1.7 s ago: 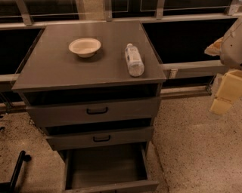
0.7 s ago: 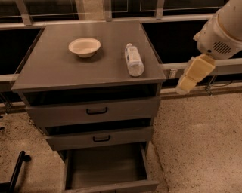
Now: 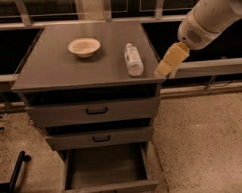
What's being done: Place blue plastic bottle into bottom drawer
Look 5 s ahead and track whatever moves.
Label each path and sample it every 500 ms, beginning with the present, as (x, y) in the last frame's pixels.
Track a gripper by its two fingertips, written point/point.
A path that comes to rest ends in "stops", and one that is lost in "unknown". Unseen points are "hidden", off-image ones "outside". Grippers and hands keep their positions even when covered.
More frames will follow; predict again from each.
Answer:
gripper with yellow fingers: (158, 75)/(183, 33) (153, 69)/(180, 32) (148, 63)/(178, 31) (144, 55)/(185, 36) (144, 54)/(189, 38) (140, 53)/(186, 41) (135, 53)/(183, 44) (128, 51)/(175, 44) (121, 52)/(167, 44) (116, 55)/(160, 46) (113, 60)/(154, 50)

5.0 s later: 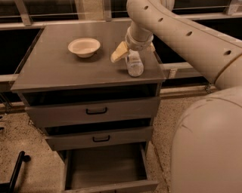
clear plastic bottle with blue label: (134, 61) (134, 61) (134, 61) (135, 60) (137, 58) (148, 52) (150, 51) (148, 51) (147, 52) (147, 60) (143, 68)
gripper with yellow fingers: (113, 60)/(154, 50) (114, 64)/(150, 54) (119, 64)/(146, 56) (124, 64)/(144, 57) (127, 62)/(146, 55) (138, 56)/(153, 47) (140, 55)/(154, 45) (138, 56)/(151, 45) (137, 60)/(148, 45) (140, 69)/(147, 51) (138, 77)/(143, 57)

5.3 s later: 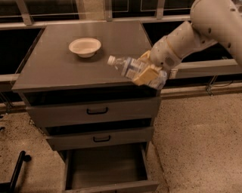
clear plastic bottle with blue label: (139, 72) (133, 84) (130, 93) (127, 99) (121, 113) (116, 127) (115, 138) (113, 144) (112, 149) (111, 155) (110, 158)
gripper with yellow fingers: (134, 82)/(139, 61) (129, 95)/(132, 73) (127, 105)/(128, 82) (125, 110)/(125, 88) (120, 124)/(118, 103) (115, 137)/(112, 117) (114, 148)/(111, 129) (112, 153)/(109, 135) (111, 158)/(108, 140) (111, 164)/(108, 146) (110, 167)/(107, 150)

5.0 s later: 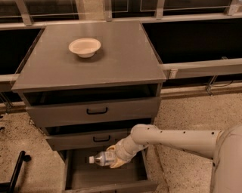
clear plastic bottle with blue label: (110, 158) (110, 159) (109, 161) (109, 162) (110, 164) (110, 164) (110, 165) (110, 166) (110, 169) stops
gripper with yellow fingers: (110, 167)/(107, 150) (111, 168)/(107, 152) (110, 169)/(107, 154) (110, 170)/(106, 155) (110, 172)/(107, 156) (110, 172)/(107, 157) (110, 173)/(107, 158) (110, 173)/(108, 159) (111, 176)/(109, 162) stops

